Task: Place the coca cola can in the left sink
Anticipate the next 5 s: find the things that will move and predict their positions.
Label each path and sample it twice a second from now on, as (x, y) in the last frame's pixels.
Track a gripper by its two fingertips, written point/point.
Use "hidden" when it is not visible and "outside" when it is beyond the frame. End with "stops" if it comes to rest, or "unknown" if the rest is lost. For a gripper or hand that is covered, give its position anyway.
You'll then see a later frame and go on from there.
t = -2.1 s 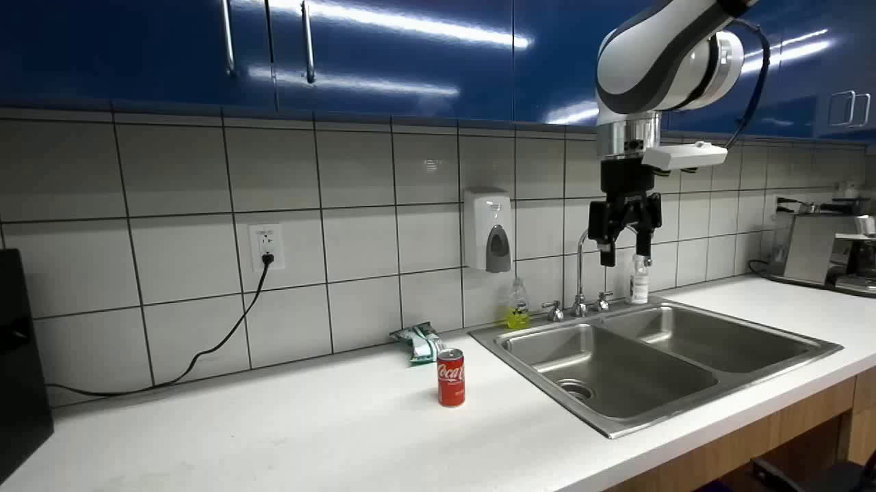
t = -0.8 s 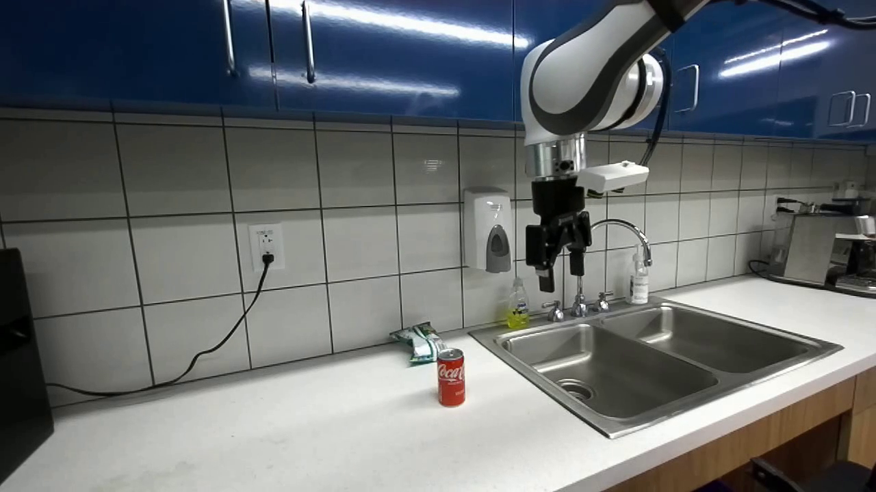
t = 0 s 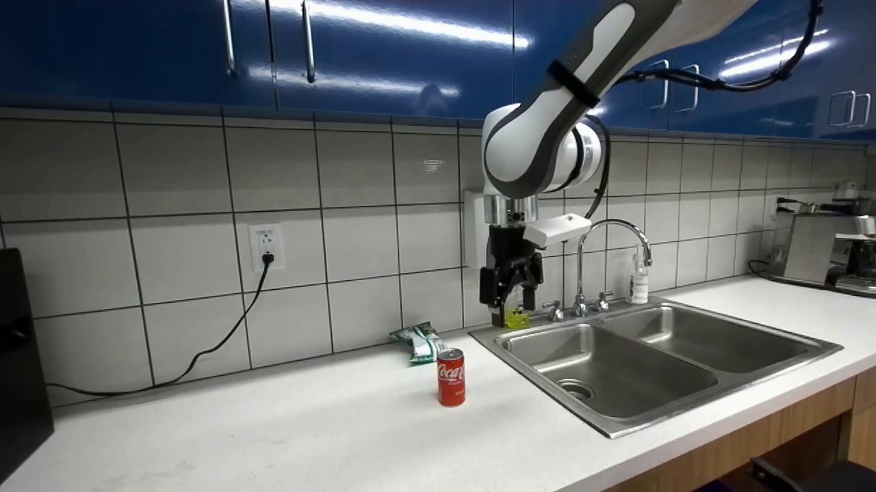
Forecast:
red Coca-Cola can: (450, 377) (450, 377) (450, 377) (450, 377) (450, 377) (450, 377) (451, 377) (452, 377) (459, 376) (459, 365) (459, 350)
gripper: (526, 308)/(501, 324) (522, 332)/(497, 350) (507, 341)/(483, 359) (488, 352)/(464, 370) (474, 354)/(450, 372) (468, 354)/(444, 372) (465, 354)/(441, 371) (464, 358)/(443, 374) (469, 364)/(454, 377) (468, 360)/(453, 372) (465, 339)/(450, 351)

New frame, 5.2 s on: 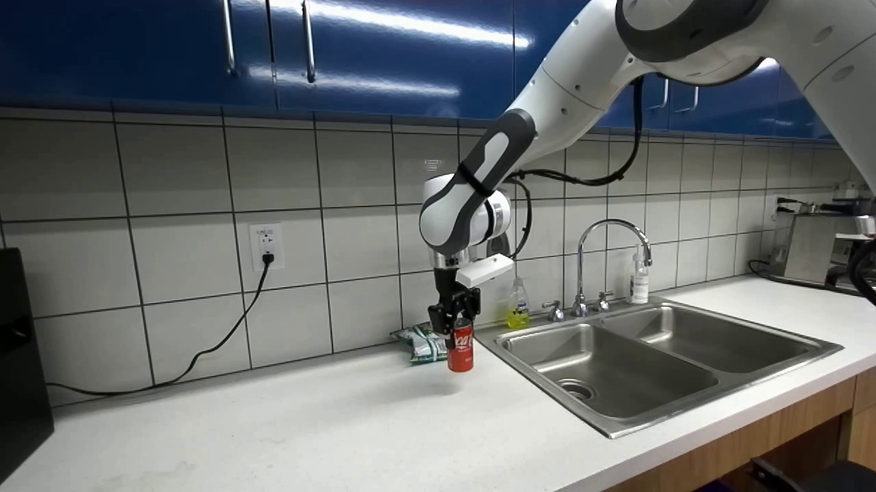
red Coca-Cola can: (458, 344) (494, 336) (530, 328) (561, 324) (579, 331) (594, 351) (603, 378) (605, 394) (606, 402) stops
gripper: (468, 336)/(452, 347) (498, 327)/(482, 337) (539, 320)/(521, 328) (574, 317)/(555, 324) (590, 322)/(570, 328) (604, 344)/(584, 351) (614, 372)/(593, 378) (616, 391)/(594, 396) (619, 402)/(596, 407) (619, 400)/(593, 406) (617, 384)/(584, 390)

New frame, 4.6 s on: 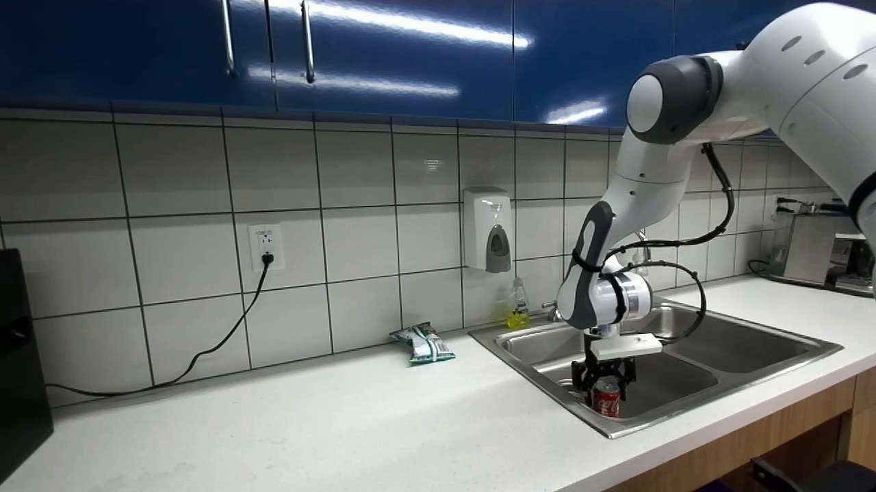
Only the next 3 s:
gripper: (620, 399)/(591, 405) (614, 378)/(582, 384) (603, 351)/(572, 358) (598, 344)/(567, 352) (605, 345)/(573, 355) (621, 348)/(587, 359) (631, 346)/(596, 357)

